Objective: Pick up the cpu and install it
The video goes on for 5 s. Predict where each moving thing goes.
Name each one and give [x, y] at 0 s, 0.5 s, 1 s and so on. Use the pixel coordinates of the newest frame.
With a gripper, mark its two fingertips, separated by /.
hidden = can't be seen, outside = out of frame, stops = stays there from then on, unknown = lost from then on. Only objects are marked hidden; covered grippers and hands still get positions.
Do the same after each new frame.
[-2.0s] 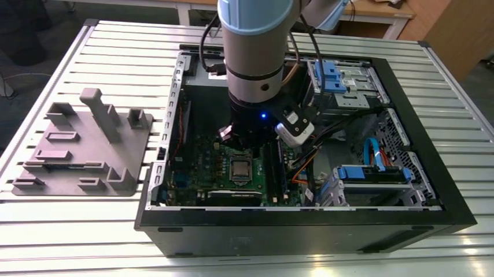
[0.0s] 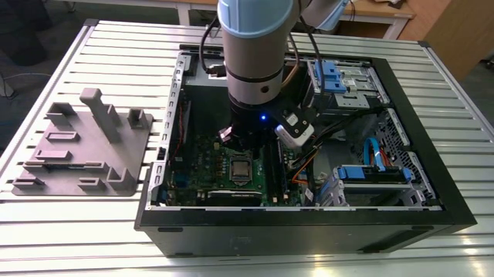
gripper: [257, 161]/[257, 161] [257, 164]/[257, 164] [257, 168]/[257, 168] [258, 172]/[257, 172] [258, 175]/[257, 175] [258, 176]/[258, 176] [258, 177]/[258, 178] [258, 178]/[258, 178] [258, 180]/[258, 180] stops

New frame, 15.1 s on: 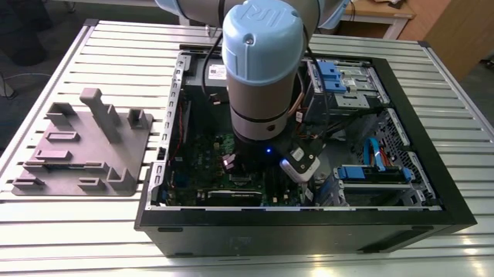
gripper: [261, 183]/[261, 183] [261, 180]/[261, 180] [260, 177]/[260, 177] [259, 176]/[259, 176] stops

